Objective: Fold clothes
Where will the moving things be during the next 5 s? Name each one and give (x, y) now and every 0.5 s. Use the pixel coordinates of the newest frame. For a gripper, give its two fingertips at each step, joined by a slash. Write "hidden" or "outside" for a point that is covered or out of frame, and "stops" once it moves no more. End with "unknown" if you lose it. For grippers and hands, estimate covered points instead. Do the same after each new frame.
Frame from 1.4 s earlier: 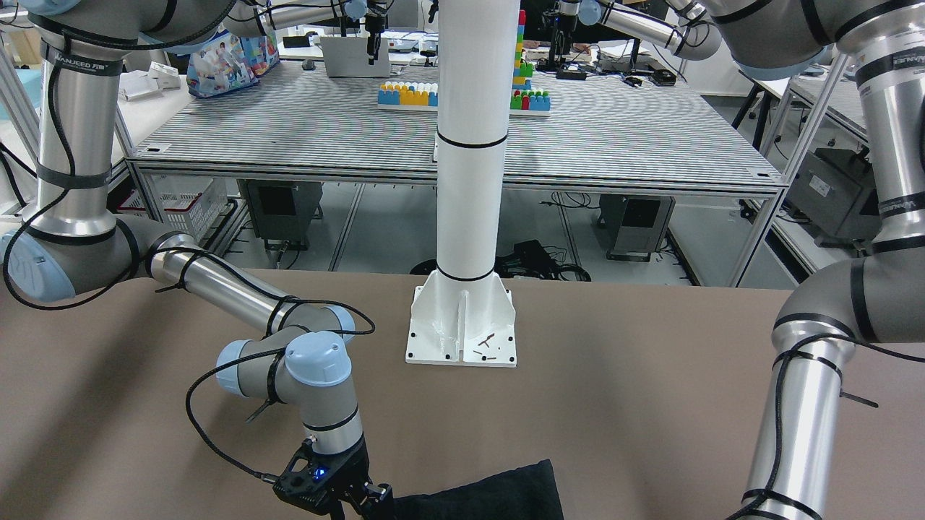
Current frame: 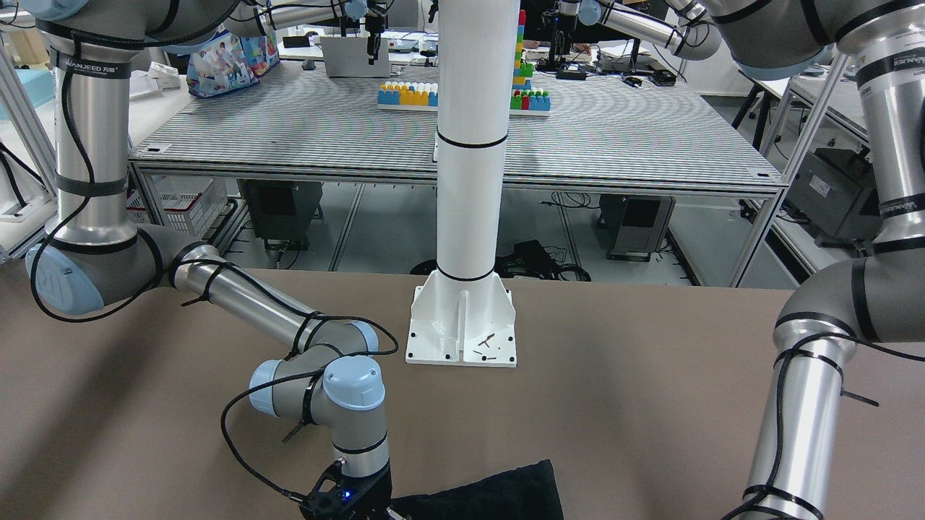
black garment: (484, 508) (476, 503) (468, 497) (460, 492) (457, 490) (457, 490) (457, 490) (457, 490) (457, 490) (455, 486) (450, 477)
left gripper: outside outside outside (387, 456)/(408, 433) (372, 450)/(415, 439) (383, 433)/(422, 431) (390, 430)/(420, 430) (393, 434)/(415, 434) (398, 435)/(411, 435) (395, 430)/(406, 430) (378, 420)/(397, 420)

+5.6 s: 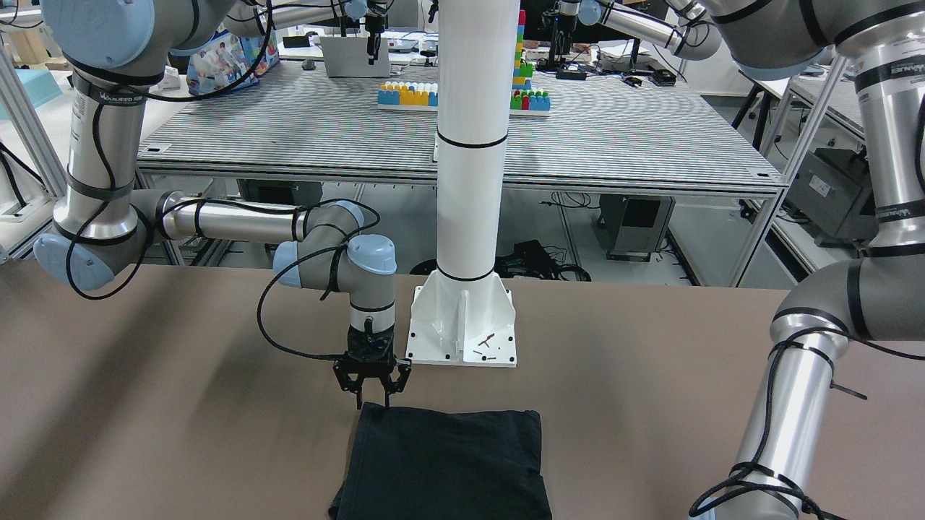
left gripper: (358, 407)/(387, 407) (364, 414)/(406, 413) (370, 420)/(420, 418) (373, 423)/(421, 425) (374, 425)/(422, 429) (374, 425)/(422, 429) (373, 426)/(420, 431) (369, 431)/(413, 438) (365, 436)/(406, 445) (367, 438)/(402, 447) (376, 436)/(403, 441)
right gripper: outside outside outside outside (546, 451)/(573, 448) (529, 433)/(553, 430) (517, 419)/(538, 418) (519, 420)/(535, 420) stops

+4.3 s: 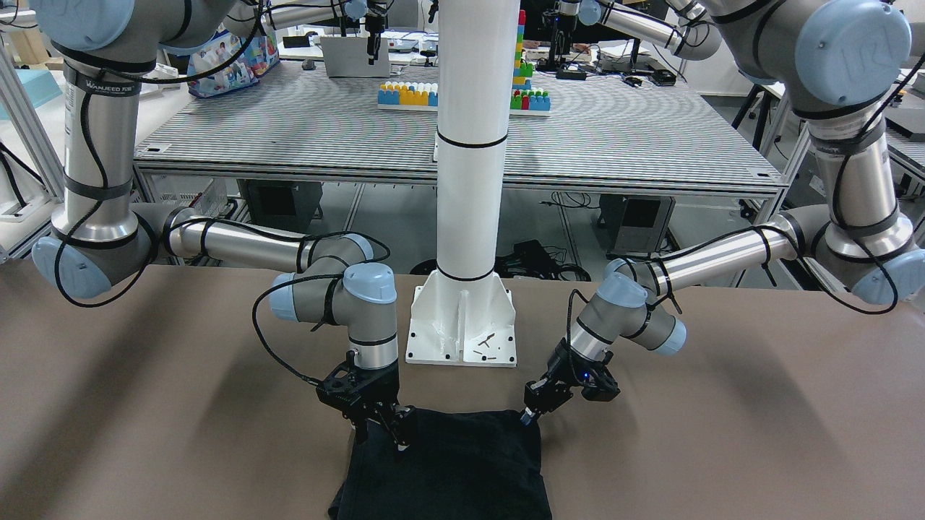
black garment: (444, 467) (444, 467) (445, 467) (445, 468) (446, 466) (447, 463) (447, 462) (443, 462) (443, 471) (450, 495) (455, 514)
left gripper: (363, 439)/(402, 449) (372, 437)/(403, 443) (381, 435)/(404, 437) (391, 434)/(405, 431) (395, 427)/(406, 424) (399, 421)/(407, 418) (399, 418)/(407, 415) (396, 420)/(404, 417) (393, 422)/(402, 419) outside outside
right gripper: (523, 420)/(529, 423) (524, 419)/(529, 422) (524, 418)/(530, 421) (525, 418)/(530, 420) (522, 408)/(528, 412) (520, 398)/(526, 402) (521, 398)/(527, 403) (529, 418)/(537, 422) (535, 430)/(543, 435) outside outside

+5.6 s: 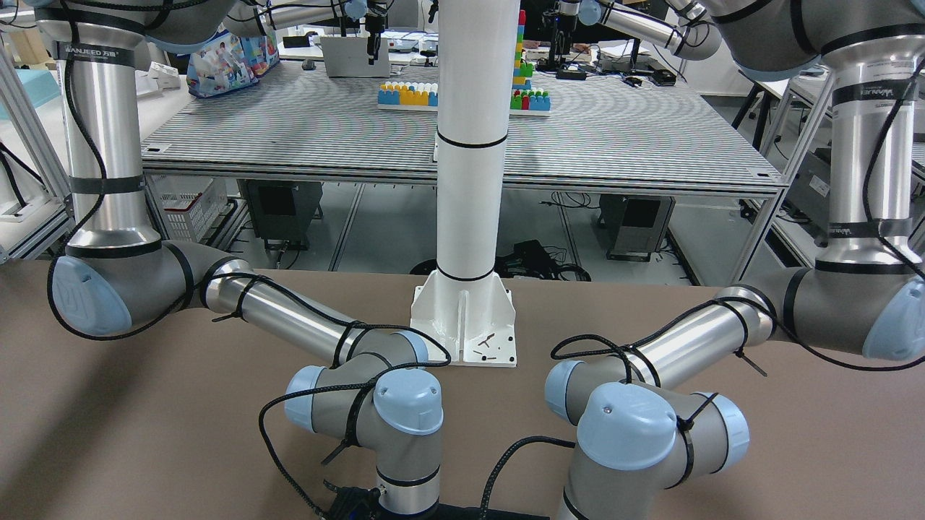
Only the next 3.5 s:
black garment: (455, 516) (446, 514) (435, 513) (407, 512) (383, 511) (372, 510) stops

